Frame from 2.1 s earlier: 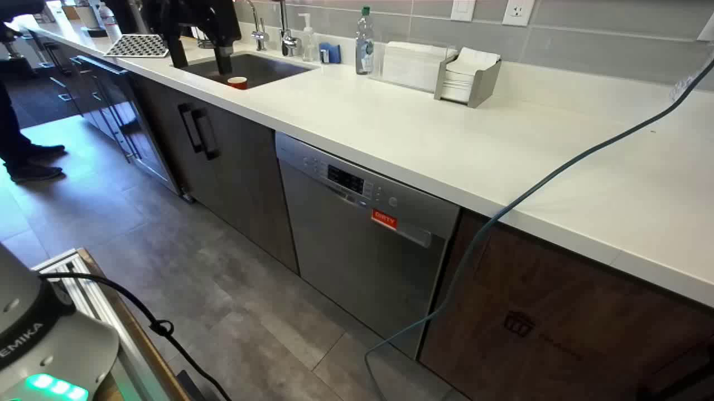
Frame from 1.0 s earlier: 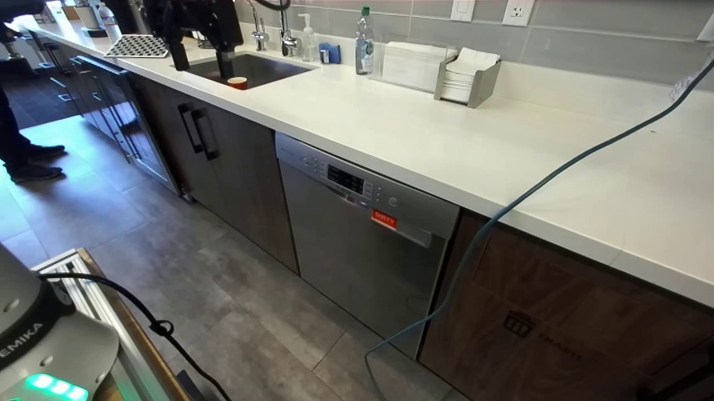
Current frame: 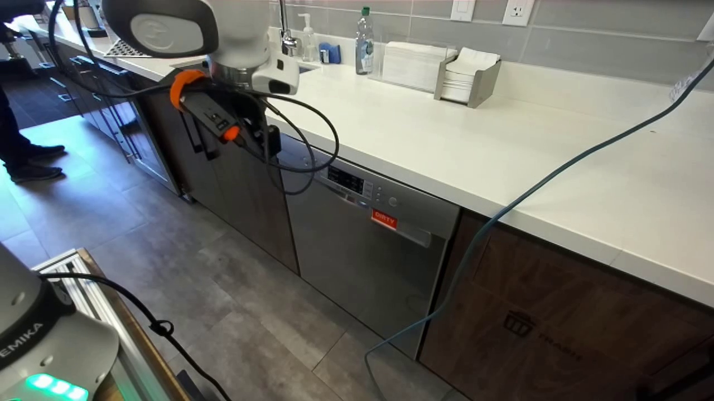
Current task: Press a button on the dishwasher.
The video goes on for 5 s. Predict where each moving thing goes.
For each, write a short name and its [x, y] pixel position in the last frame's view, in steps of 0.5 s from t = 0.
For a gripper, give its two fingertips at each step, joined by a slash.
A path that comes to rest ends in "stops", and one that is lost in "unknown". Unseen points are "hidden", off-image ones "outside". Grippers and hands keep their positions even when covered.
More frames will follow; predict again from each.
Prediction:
gripper: [266, 160]/[238, 135] [281, 162]/[257, 133] [284, 164]/[260, 135] [280, 194]/[263, 163] [293, 194]/[285, 162] [304, 193]/[301, 165] [311, 183]/[311, 173] [311, 179]/[311, 178] [315, 176]/[315, 176] [319, 176]/[319, 176] [321, 178]/[321, 177]

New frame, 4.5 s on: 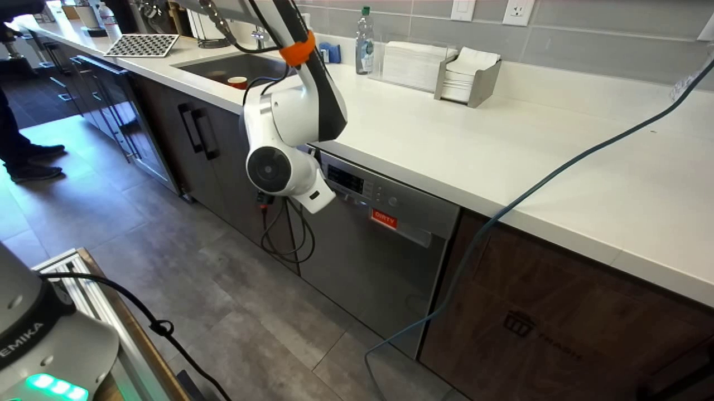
gripper: [319, 176]/[319, 176] [321, 178]/[321, 177] [321, 177]/[322, 177] [322, 177]/[322, 177] [322, 177]/[322, 177] [322, 177]/[322, 176] [323, 176]/[323, 176] [323, 176]/[323, 176] [323, 177]/[323, 177] [330, 188]/[330, 188] [325, 203]/[321, 188]

